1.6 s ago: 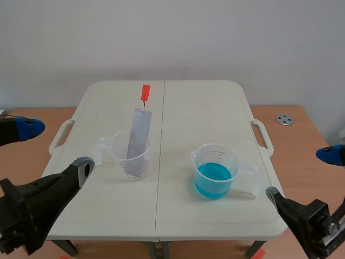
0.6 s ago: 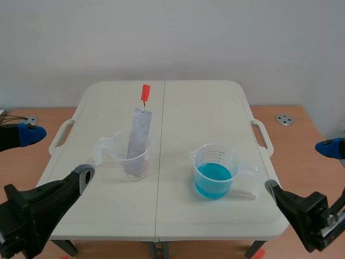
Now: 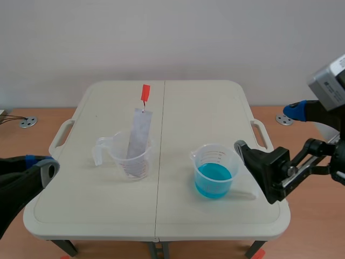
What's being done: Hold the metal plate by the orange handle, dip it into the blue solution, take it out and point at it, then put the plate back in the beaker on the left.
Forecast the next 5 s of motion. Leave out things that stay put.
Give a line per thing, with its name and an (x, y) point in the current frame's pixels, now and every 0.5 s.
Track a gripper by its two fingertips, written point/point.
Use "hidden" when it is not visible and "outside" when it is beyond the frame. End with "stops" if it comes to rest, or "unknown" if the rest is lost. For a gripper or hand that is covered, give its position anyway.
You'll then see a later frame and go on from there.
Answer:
metal plate with orange handle: (139, 138) (139, 138) (139, 138) (139, 138) (139, 138) (139, 138) (139, 138) (138, 136) (139, 137) (134, 137) (131, 131)
robot's left gripper: (44, 164)/(44, 164) outside outside stops
robot's right gripper: (232, 150)/(276, 116) (209, 123)/(250, 98) (182, 107)/(220, 89) (157, 100)/(193, 85) (137, 94)/(173, 82) (118, 100)/(155, 90) (119, 99)/(148, 91) (133, 90)/(134, 90) (131, 92)/(132, 91) (122, 94)/(123, 94) (115, 88)/(115, 88)

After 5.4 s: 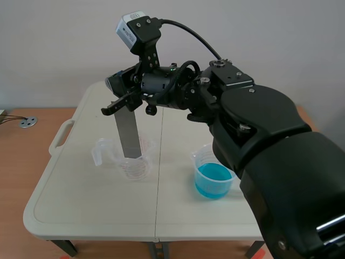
metal plate with orange handle: (127, 125) (123, 116) (136, 103) (150, 91) (170, 86) (200, 91) (232, 88) (238, 96) stops
robot's left gripper: outside outside outside outside outside outside outside (32, 137)/(32, 137) (102, 128)/(102, 128) (155, 133)/(155, 133) (177, 133)/(177, 133)
robot's right gripper: (105, 85)/(105, 84) (98, 73)/(99, 73) (89, 43)/(90, 43) (113, 10)/(114, 10) (143, 9)/(145, 8) (185, 13)/(186, 12) (230, 14)/(232, 13) (229, 32)/(230, 32) (230, 30)/(231, 29) stops

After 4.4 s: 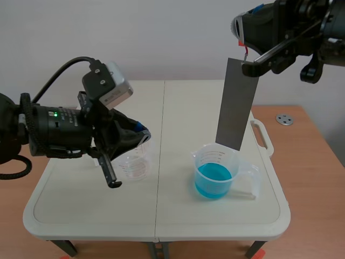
metal plate with orange handle: (237, 97) (237, 96) (237, 96) (237, 96) (237, 96) (237, 92) (237, 92) (233, 110) (227, 127) (223, 140) (217, 152)
robot's left gripper: (146, 132)/(146, 132) (175, 132)/(175, 132) (183, 137)/(183, 137) (183, 137)/(183, 137) (179, 134)/(179, 134) (132, 128)/(132, 128) (46, 182)/(46, 182) outside outside stops
robot's right gripper: (230, 29)/(231, 28) (229, 29)/(231, 28) (229, 29)/(231, 28) (229, 29)/(231, 28) (229, 28)/(231, 28) (229, 28)/(231, 27) (231, 26)/(232, 25) (221, 52)/(222, 51) (213, 80)/(214, 79) (213, 95)/(214, 94) (205, 115)/(205, 115)

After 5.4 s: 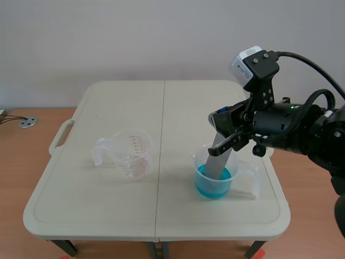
metal plate with orange handle: (219, 154) (219, 155) (219, 155) (219, 154) (219, 153) (219, 151) (219, 146) (217, 133) (222, 109) (229, 96) (234, 94)
robot's left gripper: outside outside outside outside outside outside outside outside outside outside (74, 158)/(74, 158)
robot's right gripper: (206, 121)/(207, 121) (207, 122)/(208, 121) (207, 122)/(208, 121) (206, 121)/(207, 120) (207, 121)/(208, 120) (207, 120)/(208, 119) (207, 106)/(208, 105) (204, 87)/(205, 86) (209, 51)/(210, 50) (227, 25)/(229, 24) (230, 24)/(231, 24)

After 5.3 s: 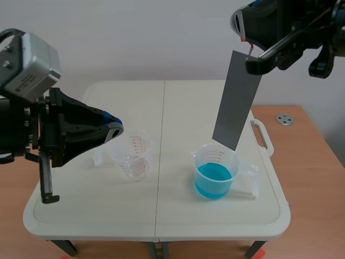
metal plate with orange handle: (237, 92) (237, 92) (237, 92) (237, 92) (237, 92) (237, 92) (237, 92) (237, 92) (236, 92) (233, 83) (218, 57)
robot's left gripper: (115, 123)/(115, 123) (149, 122)/(149, 122) (173, 123)/(173, 123) (181, 126)/(181, 126) (180, 128)/(180, 128) (180, 128)/(180, 128) (183, 122)/(183, 122) (168, 123)/(168, 123) (106, 155)/(106, 155) (4, 198)/(4, 198) outside
robot's right gripper: (230, 25)/(231, 24) (230, 25)/(231, 24) (230, 25)/(231, 24) (230, 25)/(231, 24) (230, 25)/(231, 24) (230, 25)/(231, 24) (230, 25)/(231, 24) (230, 25)/(231, 24) (230, 25)/(231, 24) (229, 11)/(231, 10) outside

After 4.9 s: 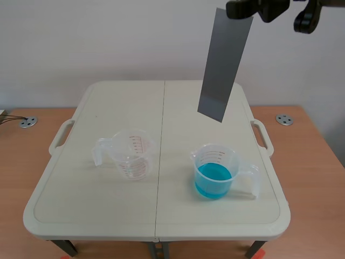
metal plate with orange handle: (224, 57) (195, 57) (173, 55) (151, 67) (125, 80) (123, 89) (121, 98) (121, 111) (125, 130) (128, 141) (129, 143)
robot's right gripper: outside outside outside outside (91, 22)/(93, 21) (86, 35)/(87, 34) (91, 49)/(92, 49) (96, 69)/(97, 68) (102, 92)/(103, 91) (103, 108)/(104, 107) (106, 107)/(107, 107)

